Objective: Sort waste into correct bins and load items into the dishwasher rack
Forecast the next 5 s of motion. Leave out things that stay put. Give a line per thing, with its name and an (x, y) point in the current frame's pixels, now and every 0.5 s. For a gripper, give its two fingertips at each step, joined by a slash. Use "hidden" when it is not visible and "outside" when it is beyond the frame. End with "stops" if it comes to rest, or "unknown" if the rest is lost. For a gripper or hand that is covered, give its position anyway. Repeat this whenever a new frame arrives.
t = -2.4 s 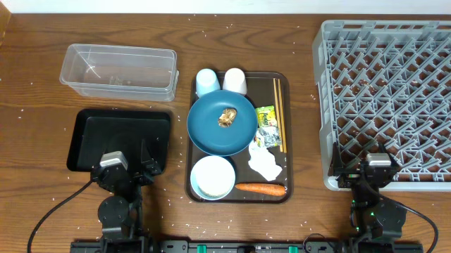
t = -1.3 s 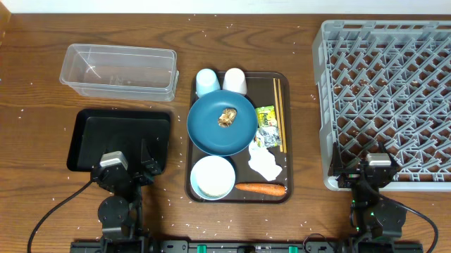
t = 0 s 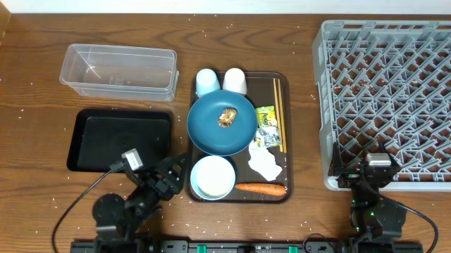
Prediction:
light blue bowl: (213, 178) (213, 178) (213, 178) (213, 178) (213, 178) (213, 178) (213, 178) (211, 178) (208, 176) (201, 176) (164, 143)
white rice: (214, 176) (214, 176) (214, 176) (214, 176) (214, 176) (214, 176) (214, 176) (212, 176) (209, 176) (202, 175) (165, 143)
robot's left gripper: (173, 158)/(186, 155) (160, 165)/(189, 153) (190, 168)/(226, 167) (210, 169)/(246, 167) (214, 171)/(248, 169) (217, 176)/(242, 173) (219, 173)/(237, 171) (224, 173)/(231, 172) (226, 174)/(226, 174) (221, 170)/(221, 170) (179, 129)/(180, 128)

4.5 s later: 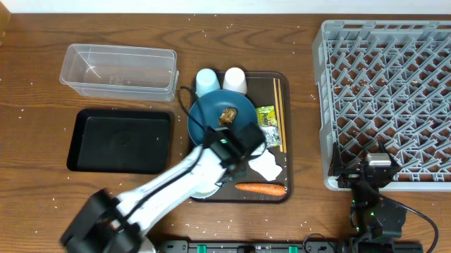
light blue bowl: (201, 176) (164, 143) (137, 129) (142, 125) (127, 119) (129, 121) (130, 122) (133, 126) (135, 130) (146, 148) (163, 176)
white rice: (202, 175) (165, 143) (133, 136) (138, 147) (135, 147) stops
robot's left gripper: (221, 170)/(221, 170) (179, 129)/(180, 128) (142, 115)/(142, 115) (140, 111)/(140, 111) (118, 109)/(118, 108) (118, 109)/(118, 109) (121, 112)/(120, 112) (120, 113)/(120, 113) (127, 118)/(126, 117) (138, 143)/(139, 142) (176, 171)/(177, 171)

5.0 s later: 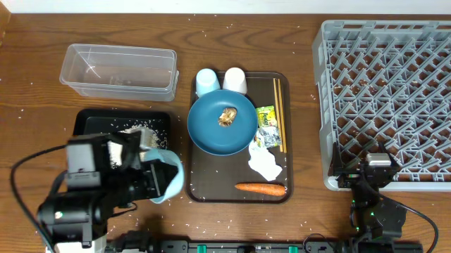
light blue bowl: (163, 176) (180, 177) (198, 179) (210, 178) (213, 178) (214, 180) stops
robot's left gripper: (176, 171)/(177, 171) (206, 172)/(207, 172) (225, 175)/(225, 175) (224, 175)/(231, 174) (226, 166)/(242, 166) (233, 134)/(261, 140) (232, 134)/(255, 145) (232, 135)/(249, 145) (233, 136)/(247, 145) (240, 141)/(243, 144) (244, 143)/(245, 143)

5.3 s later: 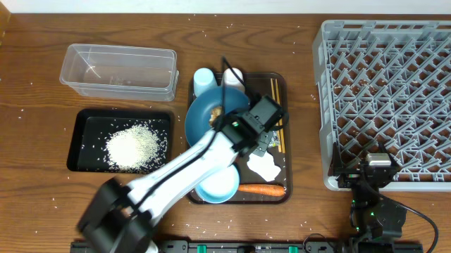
dark blue plate: (221, 121) (189, 119) (159, 122) (135, 126) (135, 128) (162, 131) (202, 127) (216, 124) (217, 124) (220, 123) (221, 124)
brown food scrap: (218, 116) hidden hidden hidden (125, 144) hidden (125, 144) stops
robot's left gripper: (252, 133)/(253, 133) (226, 113)/(227, 113) (167, 105)/(168, 105) (120, 106)/(120, 106) (113, 107)/(113, 107) (181, 119)/(181, 119) (236, 129)/(237, 129) (247, 132)/(248, 132) (242, 129)/(245, 129) (236, 130)/(251, 134) (232, 150)/(253, 155)

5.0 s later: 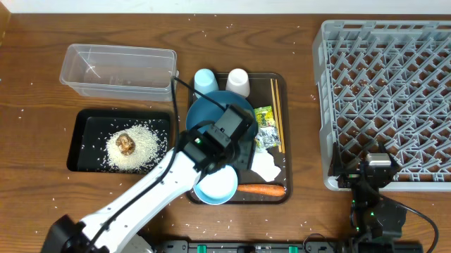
orange carrot: (261, 190) (261, 190) (261, 190) (261, 190) (261, 190) (260, 190) hidden hidden (227, 171) (139, 131) (125, 137)
robot's left gripper: (232, 150)/(253, 155) (250, 180)/(274, 202) (257, 173)/(275, 205) (260, 174)/(270, 199) (258, 177)/(267, 198) (258, 182)/(266, 201) (260, 186)/(265, 197) (263, 186)/(266, 193) (240, 153)/(245, 158) (140, 119)/(146, 117) (120, 134)/(124, 129)

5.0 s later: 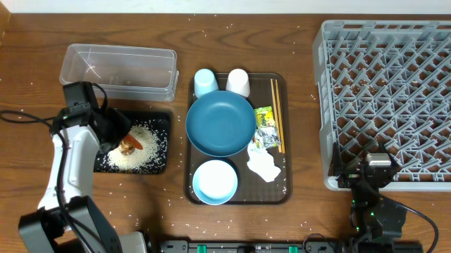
brown food scrap: (126, 145) (119, 156) stops
orange carrot: (125, 137) (140, 129) (146, 128) stops
robot's left gripper: (120, 134)/(124, 129) (122, 136)/(129, 127) (139, 135)/(148, 124) (190, 128)/(203, 122) (254, 150)/(287, 153) (250, 173)/(274, 151) (254, 173)/(272, 153) (253, 167)/(280, 148) (247, 167)/(274, 150) (245, 167)/(273, 151) (252, 163)/(266, 155)

